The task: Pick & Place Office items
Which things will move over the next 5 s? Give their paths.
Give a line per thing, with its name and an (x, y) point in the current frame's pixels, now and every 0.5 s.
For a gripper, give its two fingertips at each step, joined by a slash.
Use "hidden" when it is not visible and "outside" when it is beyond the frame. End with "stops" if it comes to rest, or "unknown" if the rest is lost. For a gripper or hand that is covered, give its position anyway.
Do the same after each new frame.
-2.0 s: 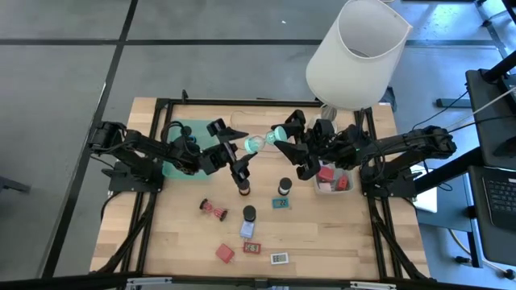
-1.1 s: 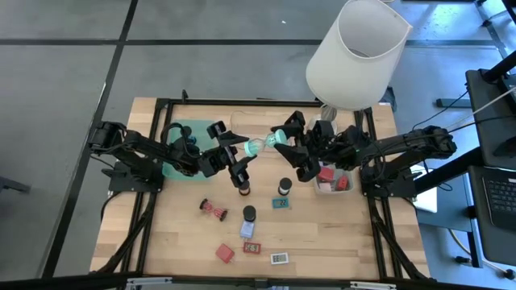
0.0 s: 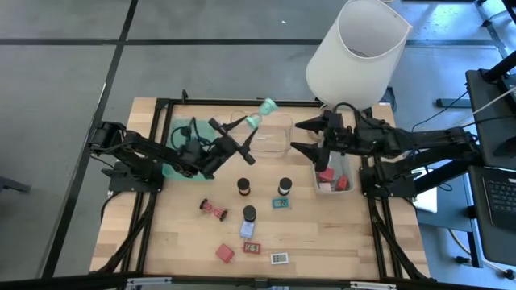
mint green hourglass: (260, 114) (227, 111) (225, 124) (223, 136) (221, 148) (203, 131) hidden hidden hidden hidden hidden
robot's left gripper: (247, 117)/(256, 126) (219, 117)/(229, 123) (213, 78)/(226, 83) (263, 127)/(266, 138) (215, 140)/(220, 149) (194, 126)/(201, 134) (201, 124)/(207, 132) stops
robot's right gripper: (291, 143)/(295, 125) (291, 142)/(299, 125) (291, 139)/(299, 123) (292, 132)/(301, 117) stops

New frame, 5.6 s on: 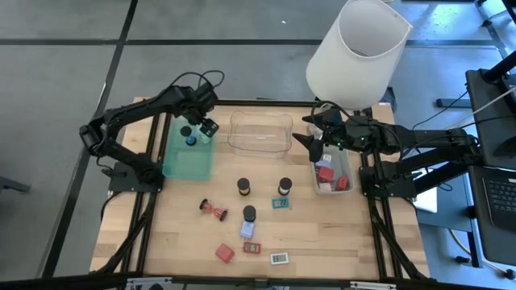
robot's left gripper: (199, 120)/(208, 127) (224, 145)/(228, 157) (241, 177)/(240, 193) (246, 174)/(244, 189) (247, 174)/(245, 189) (247, 176)/(245, 190) (247, 178)/(246, 189) (232, 161)/(235, 172) (189, 144)/(198, 151) (180, 144)/(190, 149) (179, 143)/(190, 147)
robot's right gripper: (293, 134)/(302, 119) (289, 152)/(295, 134) (282, 161)/(288, 143) (281, 162)/(288, 144) (281, 162)/(288, 144) (281, 162)/(288, 144) (281, 162)/(288, 144) (281, 162)/(288, 144) (281, 158)/(288, 140) stops

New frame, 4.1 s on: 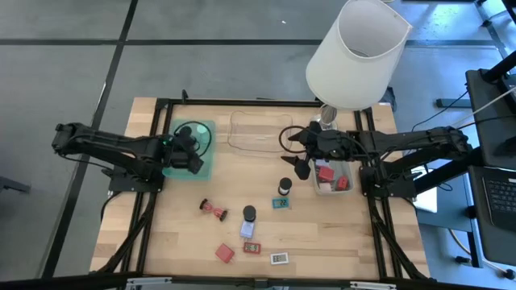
pink sand hourglass with black caps: (214, 209) (214, 209) (214, 209) (214, 209) (214, 209) (214, 209) (214, 209) (215, 209) (218, 207) (221, 205) (238, 189)
robot's left gripper: (186, 146)/(195, 153) (180, 143)/(190, 147) (179, 143)/(190, 147) (177, 143)/(187, 147) (181, 139)/(194, 144) (202, 150)/(209, 162) (212, 191)/(210, 205) (211, 200)/(204, 213) (211, 201)/(204, 213) (217, 198)/(213, 208) (236, 178)/(237, 190)
robot's right gripper: (281, 157)/(288, 139) (281, 156)/(288, 138) (281, 156)/(288, 138) (281, 156)/(288, 138) (281, 156)/(288, 138) (281, 156)/(288, 139) (281, 156)/(289, 139) (281, 156)/(289, 139) (281, 156)/(289, 139) (281, 156)/(289, 139) (268, 187)/(264, 164)

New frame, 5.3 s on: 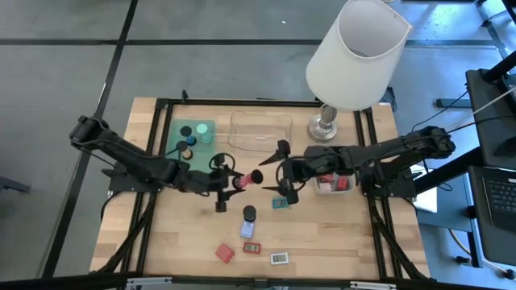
pink sand hourglass with black caps: (248, 180) (254, 174) (255, 176) (256, 175) (256, 174) (257, 173) (257, 172) (263, 151) (264, 135) (260, 141) (259, 141)
robot's left gripper: (245, 176)/(246, 188) (254, 171)/(254, 183) (253, 173)/(254, 186) (254, 171)/(255, 183) (255, 172)/(255, 184) (256, 171)/(256, 184) (256, 168)/(257, 183) (246, 158)/(246, 176) (231, 139)/(240, 158) (230, 138)/(244, 155) (246, 127)/(255, 148)
robot's right gripper: (262, 188)/(259, 166) (261, 187)/(259, 165) (260, 178)/(262, 157) (260, 179)/(262, 158) (260, 178)/(261, 159) (260, 175)/(261, 162) (260, 175)/(261, 163) (267, 157)/(269, 144) (275, 140)/(276, 127) (273, 144)/(272, 131) (273, 144)/(272, 131)

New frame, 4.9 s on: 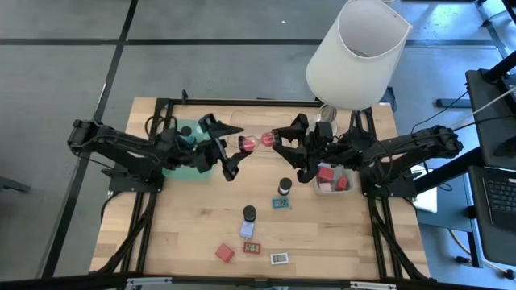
pink sand hourglass with black caps: (260, 141) (258, 143) (257, 143) (258, 143) (258, 143) (257, 137) (261, 136) (242, 153) hidden hidden hidden
robot's left gripper: (243, 129)/(252, 149) (246, 129)/(254, 150) (247, 133)/(255, 153) (247, 135)/(253, 151) (247, 136)/(253, 151) (247, 135)/(253, 149) (252, 128)/(258, 140) (242, 154)/(245, 163) (202, 155)/(207, 160) (183, 156)/(191, 162) (173, 154)/(181, 161)
robot's right gripper: (273, 144)/(272, 131) (271, 146)/(270, 132) (270, 146)/(270, 133) (269, 146)/(270, 132) (269, 146)/(270, 132) (273, 148)/(273, 129) (292, 140)/(297, 122) (290, 143)/(297, 126) (288, 141)/(296, 125) stops

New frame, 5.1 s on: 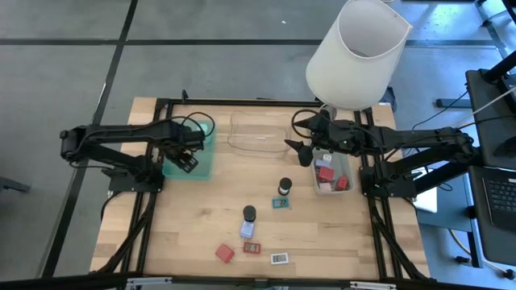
robot's left gripper: (173, 154)/(181, 161) (172, 158)/(181, 165) (174, 159)/(182, 166) (176, 159)/(184, 166) (176, 160)/(185, 166) (176, 160)/(185, 166) (176, 157)/(186, 165) (190, 149)/(200, 158) (225, 165)/(228, 179) (243, 201)/(240, 216) (246, 204)/(242, 218)
robot's right gripper: (285, 140)/(294, 124) (285, 141)/(295, 124) (285, 141)/(295, 125) (285, 141)/(295, 125) (285, 141)/(295, 125) (286, 141)/(295, 125) (286, 141)/(295, 125) (285, 150)/(292, 134) (279, 183)/(281, 163) (278, 189)/(280, 169) (278, 189)/(281, 169)

